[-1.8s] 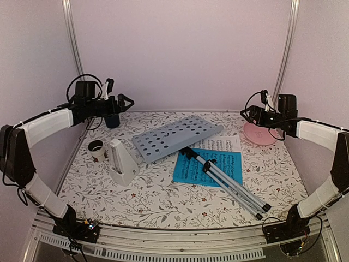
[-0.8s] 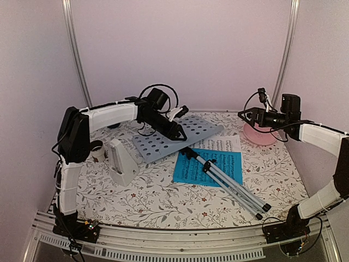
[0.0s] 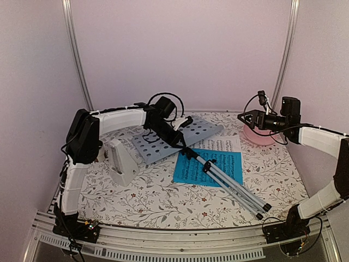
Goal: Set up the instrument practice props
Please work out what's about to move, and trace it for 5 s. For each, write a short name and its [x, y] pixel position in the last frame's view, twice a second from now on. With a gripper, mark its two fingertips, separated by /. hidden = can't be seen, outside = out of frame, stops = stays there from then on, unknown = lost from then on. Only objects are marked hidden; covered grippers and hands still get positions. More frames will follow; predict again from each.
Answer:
white perforated music stand: [192, 154] [192, 153] [191, 143] [204, 109] [219, 83] [224, 80] [233, 83] [236, 84] [233, 82] [233, 78] [238, 70]
robot's left gripper: [184, 147]/[185, 148] [184, 146]/[184, 146] [184, 138]/[184, 138] [191, 106]/[191, 106] [204, 94]/[204, 94] [203, 95]/[203, 95] [206, 102]/[206, 102] [208, 104]/[208, 104] [206, 101]/[206, 101] [184, 43]/[196, 73] [138, 61]/[153, 81]
robot's right gripper: [238, 117]/[246, 118] [239, 117]/[246, 118] [242, 117]/[250, 117] [248, 115]/[255, 113] [250, 135]/[254, 129] [250, 130]/[249, 123] [242, 120]/[233, 112] [229, 119]/[223, 115] [226, 113]/[223, 111] [224, 108]/[222, 107] [226, 93]/[224, 91]

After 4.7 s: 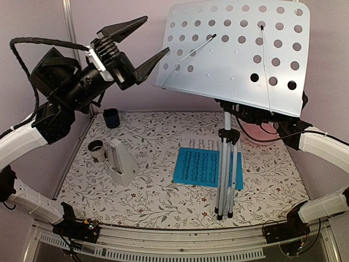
white perforated music stand: [233, 77] [240, 67] [240, 63] [236, 64] [230, 65] [228, 65] [230, 65] [226, 65] stops
robot's left gripper: [148, 19]/[168, 49] [155, 91]/[165, 107] [184, 136]/[185, 137] [202, 148]/[202, 148] [207, 148]/[208, 150] [209, 146]/[211, 155] [206, 143]/[210, 153] [187, 141]/[191, 152] [199, 123]/[205, 134] [202, 130]/[208, 141] [206, 131]/[210, 138]
robot's right gripper: [224, 105]/[222, 103] [224, 89]/[223, 86] [224, 81]/[221, 78] [220, 85]/[216, 80] [217, 88]/[212, 83] [216, 88]/[212, 83] [217, 85]/[213, 80] [214, 87]/[210, 83] [213, 88]/[208, 84] [212, 89]/[207, 85] [214, 87]/[210, 82]

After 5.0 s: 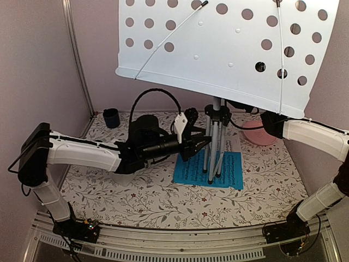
white perforated music stand: [225, 64] [228, 65] [230, 70] [226, 72] [219, 72] [215, 69] [211, 67] [205, 67] [197, 66] [197, 69] [199, 71]
robot's left gripper: [207, 131]/[211, 138] [205, 132]/[207, 135] [193, 131]/[195, 134] [191, 132]/[193, 135] [185, 135]/[187, 138] [179, 133]/[180, 136] [177, 135]/[179, 138] [169, 133]/[177, 148] [161, 135]/[172, 155] [170, 135]/[179, 157] [194, 117]/[200, 131]
robot's right gripper: [214, 87]/[210, 82] [216, 87]/[211, 82] [214, 89]/[209, 83] [211, 89]/[207, 84] [203, 86]/[201, 83] [202, 77]/[200, 76] [197, 74]/[195, 73] [191, 79]/[188, 77] [192, 82]/[188, 80] [193, 87]/[189, 84] [195, 89]/[190, 86]

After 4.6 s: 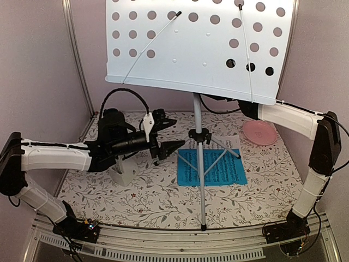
white perforated music stand: [197, 70] [199, 71] [200, 72] [201, 73] [199, 73] [189, 68] [178, 64] [170, 61] [167, 60] [168, 59] [169, 59]
blue sheet music: [211, 167] [211, 167] [211, 167] [211, 167] [211, 167] [210, 167] [210, 167] [209, 166] [211, 170] [213, 171] [216, 173]
white sheet music: [211, 151] [211, 151] [211, 151] [211, 151] [211, 151] [211, 151] [211, 151] [210, 151] [217, 154] [223, 156] [228, 159]
robot's left gripper: [176, 123]/[184, 143] [199, 117]/[204, 128] [206, 115]/[207, 119] [204, 116]/[206, 120] [201, 115]/[203, 118] [194, 109]/[196, 113] [181, 103]/[183, 106] [176, 99]/[179, 102] [174, 96]/[176, 99] stops
robot's right gripper: [194, 88]/[189, 84] [195, 90]/[190, 87] [196, 89]/[191, 86] [213, 76]/[203, 69] [227, 89]/[226, 90] [222, 114]/[226, 116] [214, 127]/[219, 128] [214, 144]/[219, 145] [222, 153]/[228, 153] [237, 159]/[243, 158] [218, 146]/[225, 146]

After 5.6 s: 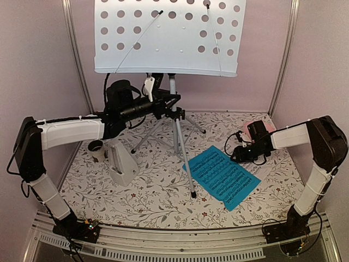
robot's left gripper: [175, 93]/[178, 95] [177, 93]/[180, 96] [181, 94]/[183, 97] [181, 95]/[183, 97] [167, 90]/[177, 99] [124, 112]/[133, 118] [89, 68]/[96, 72] [100, 53]/[103, 55] [108, 55]/[108, 56] [110, 62]/[110, 62] [112, 64]/[113, 64]
robot's right gripper: [232, 158]/[238, 158] [237, 156]/[245, 157] [233, 138]/[245, 139] [231, 121]/[241, 121] [234, 110]/[245, 109] [240, 93]/[248, 91] [242, 66]/[247, 67] [237, 60]/[238, 62] [236, 61]/[236, 61] [234, 55]/[234, 56] [234, 54]/[234, 54]

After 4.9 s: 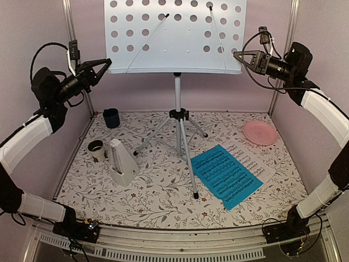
blue sheet music: [225, 176] [225, 176] [225, 176] [225, 176] [225, 176] [225, 176] [225, 176] [225, 176] [225, 176] [227, 172] [232, 154]
robot's left gripper: [112, 63]/[112, 63] [113, 66]/[113, 66] [113, 63]/[114, 64] [100, 67]/[107, 71] [103, 106]/[110, 108] [163, 158]/[170, 174] [211, 180]/[212, 200] [225, 195]/[223, 212] [232, 196]/[230, 207] [235, 196]/[235, 196] [228, 136]/[228, 136]
robot's right gripper: [234, 55]/[234, 55] [235, 53]/[235, 53] [234, 53]/[234, 53] [252, 52]/[252, 52] [259, 98]/[264, 103] [242, 140]/[249, 147] [243, 143]/[250, 150] [250, 138]/[256, 146] [251, 137]/[256, 145] [254, 131]/[259, 139] [270, 93]/[277, 98]

